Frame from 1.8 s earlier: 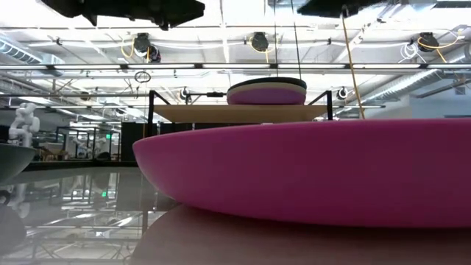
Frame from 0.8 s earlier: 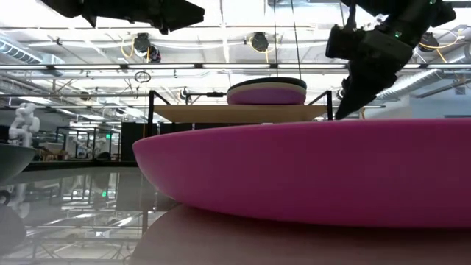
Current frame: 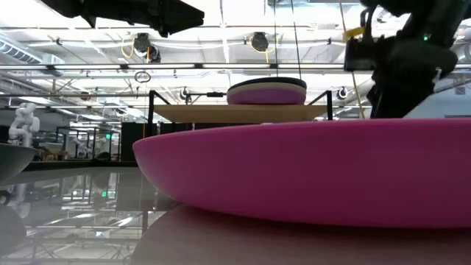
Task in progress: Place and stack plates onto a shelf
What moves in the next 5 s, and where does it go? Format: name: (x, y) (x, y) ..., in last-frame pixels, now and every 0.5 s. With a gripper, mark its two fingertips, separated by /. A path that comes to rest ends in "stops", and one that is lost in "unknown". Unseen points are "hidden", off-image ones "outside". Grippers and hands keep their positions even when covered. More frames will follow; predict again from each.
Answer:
peach plate: hidden hidden hidden hidden hidden (389, 121) (337, 104) (272, 82) (208, 60) (206, 70) (204, 80)
stack of purple, beige and dark plates: (266, 92) (266, 92) (266, 92) (266, 92) (266, 92) (266, 92) (266, 92) (266, 92) (266, 92) (272, 92) (277, 92)
robot's left gripper: (203, 21)/(203, 15) (203, 21)/(203, 15) (203, 23)/(203, 17) (203, 23)/(203, 17) (203, 24)/(203, 18) (203, 24)/(203, 18) (199, 13)/(200, 5) (177, 9)/(180, 3) (166, 19)/(169, 14) (152, 15)/(156, 10) (152, 13)/(156, 8)
robot's right gripper: (371, 137)/(367, 140) (391, 108)/(388, 112) (403, 135)/(399, 141) (413, 170)/(409, 170) (410, 173)/(408, 173) (394, 130)/(393, 130) (343, 33)/(343, 33) outside (206, 43)/(206, 43) (198, 65)/(198, 65) (203, 73)/(203, 73)

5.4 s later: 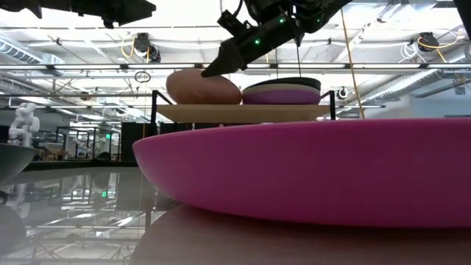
pink plate: (339, 172) (339, 172) (339, 172) (339, 172) (339, 172) (339, 172) (339, 172) (339, 172) (328, 154) (303, 111) (254, 49)
robot's left gripper: (152, 14)/(156, 8) (152, 15)/(156, 10) (161, 9)/(162, 1) outside outside (188, 36)/(171, 32) (190, 75)/(160, 81) (190, 106)/(148, 130) (193, 151)/(149, 179) (200, 170)/(193, 174) (206, 68)/(205, 69)
robot's right gripper: (204, 73)/(205, 73) (203, 66)/(206, 66) (239, 14)/(239, 18) (290, 3)/(288, 8) outside/(303, 5) outside/(303, 4) outside outside outside outside outside

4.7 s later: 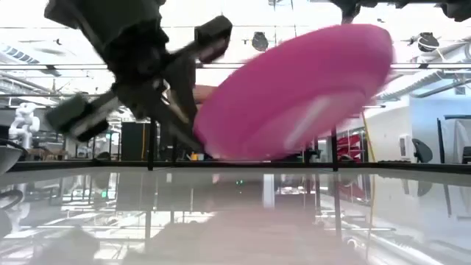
pink plate: (293, 94) (227, 18) (205, 65) (205, 92) stops
robot's left gripper: (206, 143)/(205, 144) (200, 41)/(200, 41) (179, 69)/(179, 69) (188, 75)/(185, 77) (190, 27)/(187, 29) outside outside outside (169, 4)/outside stops
robot's right gripper: outside outside outside outside outside (329, 23)/(324, 31) (419, 88)/(410, 100) outside outside outside outside

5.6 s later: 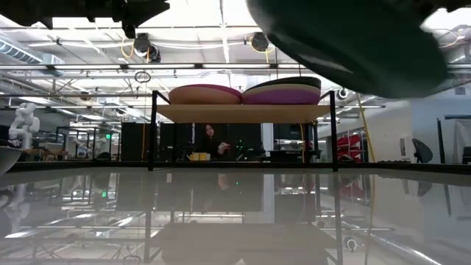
dark green plate: (347, 37) (270, 21) (245, 14) (226, 31) (214, 61) (209, 80) (205, 92) stops
robot's left gripper: (169, 5)/outside outside (157, 15)/(159, 9) (156, 15)/(158, 9) (157, 17)/(159, 12) (157, 17)/(159, 12) (157, 20)/(159, 14) (159, 22)/(160, 15) (161, 23)/(162, 18) (169, 19)/(167, 12) (142, 37)/(136, 28)
robot's right gripper: (330, 71)/(330, 71) (280, 41)/(280, 41) (270, 26)/(270, 26) (260, 40)/(260, 40) (243, 74)/(243, 74) (239, 85)/(240, 86) (233, 53)/(239, 63) (272, 32)/(271, 45) (320, 23)/(313, 39) stops

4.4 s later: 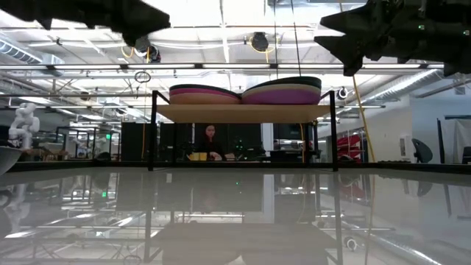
dark gray-green plate: (2, 160) (2, 160) (2, 160) (2, 160) (2, 160) (2, 160) (2, 160) (2, 160) (2, 160) (3, 161) (25, 150)
robot's left gripper: (170, 25)/(169, 19) (150, 25)/(146, 17) (98, 75)/(86, 65) (92, 88)/(78, 78) (117, 113)/(99, 104) (118, 119)/(95, 109) (97, 124)/(66, 108) (40, 156)/outside (21, 158)/outside outside outside

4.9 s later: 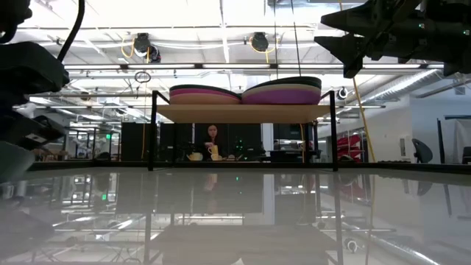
dark gray-green plate: (6, 161) (101, 107) (183, 63) (208, 66) (206, 85) (205, 87) stops
robot's left gripper: outside (78, 112)/(78, 111) (187, 43)/(187, 43) (190, 66)/(190, 66) (186, 84)/(187, 84) (185, 85)/(186, 85) (186, 84)/(190, 82) (183, 65)/(189, 60) (164, 16)/(168, 9) (158, 9)/(158, 6) (123, 4)/(121, 0)
robot's right gripper: (320, 21)/(313, 38) (320, 20)/(313, 38) (320, 21)/(313, 38) (317, 25)/(312, 42) (317, 26)/(312, 42) (317, 26)/(312, 42) (317, 26)/(312, 42) (316, 32)/(311, 48) outside/(322, 18) (336, 13)/(330, 27) (351, 12)/(346, 21)

